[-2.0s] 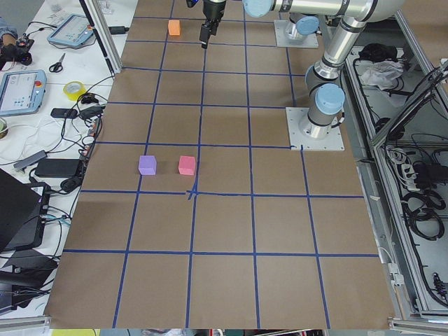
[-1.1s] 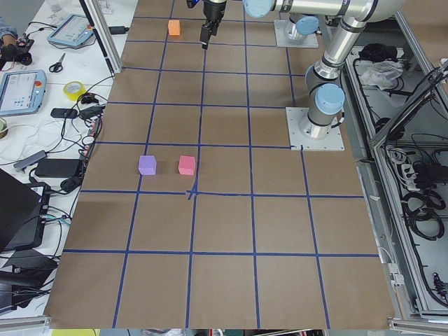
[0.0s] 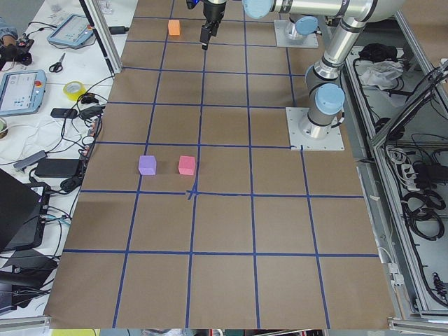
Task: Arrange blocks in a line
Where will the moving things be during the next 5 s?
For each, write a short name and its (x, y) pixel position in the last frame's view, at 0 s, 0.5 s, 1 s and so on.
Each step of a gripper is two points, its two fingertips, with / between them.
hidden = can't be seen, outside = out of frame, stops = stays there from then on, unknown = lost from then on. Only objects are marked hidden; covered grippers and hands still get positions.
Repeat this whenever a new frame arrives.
orange block: (174, 27) (174, 27) (174, 27) (174, 27) (174, 27) (174, 27) (173, 26) (171, 32) (172, 40) (176, 52) (180, 63)
robot's right gripper: outside outside (182, 10)/(182, 0) (175, 25)/(175, 16) (173, 30)/(173, 21) (173, 32)/(173, 23) (171, 30)/(172, 25) (167, 31)/(169, 25) (169, 48)/(172, 42) (175, 62)/(177, 56) (180, 70)/(181, 64)

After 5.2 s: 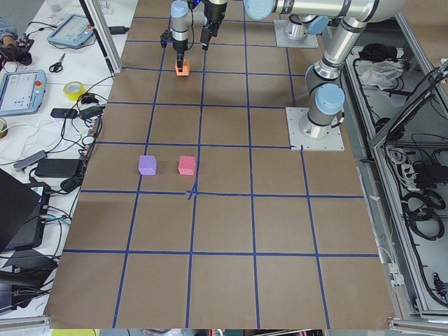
robot's left gripper: (205, 50)/(213, 38) (205, 51)/(214, 39) (206, 52)/(214, 40) (204, 52)/(212, 40) (204, 54)/(212, 41) (203, 60)/(210, 46) (192, 61)/(197, 48) (189, 64)/(192, 51) (186, 69)/(188, 57) (186, 75)/(188, 63) (187, 78)/(189, 67)
robot's right gripper: (181, 72)/(181, 66) (183, 76)/(183, 70) (184, 77)/(184, 68) (179, 61)/(181, 52) (181, 24)/(185, 15) outside outside outside outside outside outside

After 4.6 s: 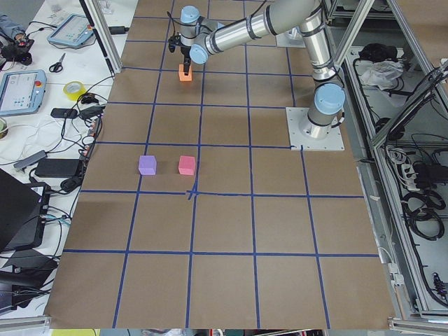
orange block: (186, 72) (177, 74) (169, 76) (162, 85) (159, 115) (158, 141) (161, 158) (164, 164) (166, 164) stops
robot's left gripper: (186, 75)/(188, 64) (187, 78)/(189, 69) (178, 77)/(179, 70) (164, 87)/(164, 78) (161, 118)/(164, 109) (158, 149)/(162, 139) (163, 166)/(166, 156) (166, 169)/(168, 159) (169, 170)/(170, 160) (172, 169)/(173, 160) (170, 171)/(172, 156)

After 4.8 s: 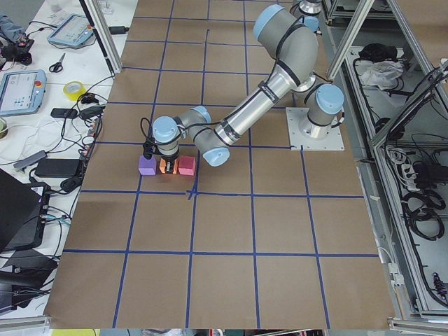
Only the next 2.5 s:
robot's left gripper: (171, 170)/(173, 159) (166, 159)/(170, 144) (169, 108)/(175, 95) (188, 70)/(192, 58) (205, 50)/(208, 37) (209, 48)/(211, 34)

